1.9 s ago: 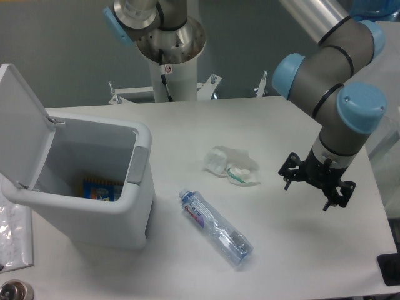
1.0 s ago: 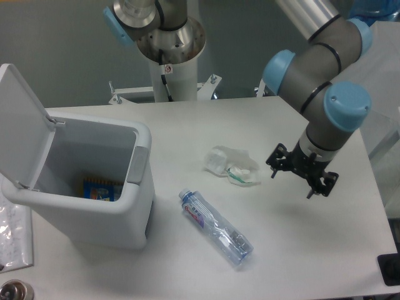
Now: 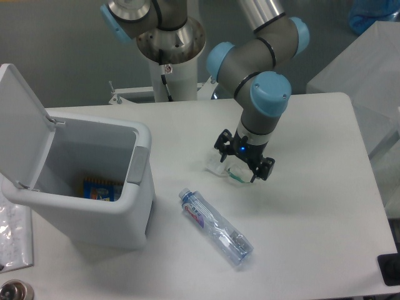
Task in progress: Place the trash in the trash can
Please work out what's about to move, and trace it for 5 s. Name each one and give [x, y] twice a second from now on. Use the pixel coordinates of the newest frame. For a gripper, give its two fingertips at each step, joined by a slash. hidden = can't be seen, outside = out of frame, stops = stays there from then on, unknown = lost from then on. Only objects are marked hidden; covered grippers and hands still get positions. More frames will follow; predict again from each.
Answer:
crumpled white plastic bag: [233, 166] [233, 166] [233, 166] [236, 165] [243, 169] [248, 181] [242, 197] [204, 176] [137, 152] [80, 135] [102, 183]
gripper: [251, 179]/[223, 161] [233, 172]/[209, 150] [231, 157]/[211, 133] [224, 154]/[217, 147] [227, 153]/[227, 153] [230, 167]/[230, 167] [222, 181]/[222, 181] [189, 157]/[189, 157] [109, 127]/[109, 127] [55, 103]/[54, 102] [86, 126]/[55, 93]

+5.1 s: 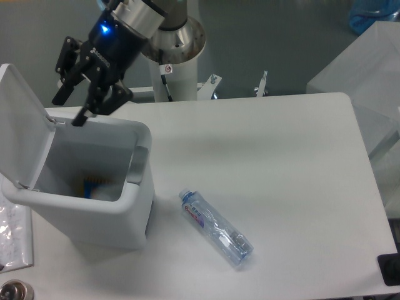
clear plastic water bottle: [216, 227] [216, 227] [216, 227] [216, 227] [216, 227] [216, 227] [216, 227] [216, 227] [220, 223] [227, 223] [231, 234]
gripper: [89, 127]/[57, 92] [172, 168]/[132, 137] [258, 225]/[216, 208] [272, 235]/[234, 227] [267, 237]/[232, 237] [260, 242]/[226, 245] [255, 244]/[222, 247] [251, 245]/[219, 249] [244, 246]/[220, 249] [242, 247]/[222, 249] [248, 265]/[225, 266]

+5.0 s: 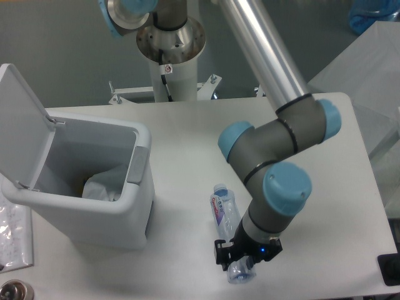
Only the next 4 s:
clear plastic water bottle: [231, 234] [233, 244] [204, 231] [133, 189] [63, 176] [63, 170] [118, 172] [118, 179] [118, 179]
gripper: [248, 265]/[225, 266] [251, 277]/[223, 275] [219, 263]/[183, 249] [162, 214]/[123, 190] [49, 200]/[13, 169] [58, 190]/[30, 162] [78, 189]/[41, 151] [229, 199]/[179, 172] [336, 217]/[287, 203]

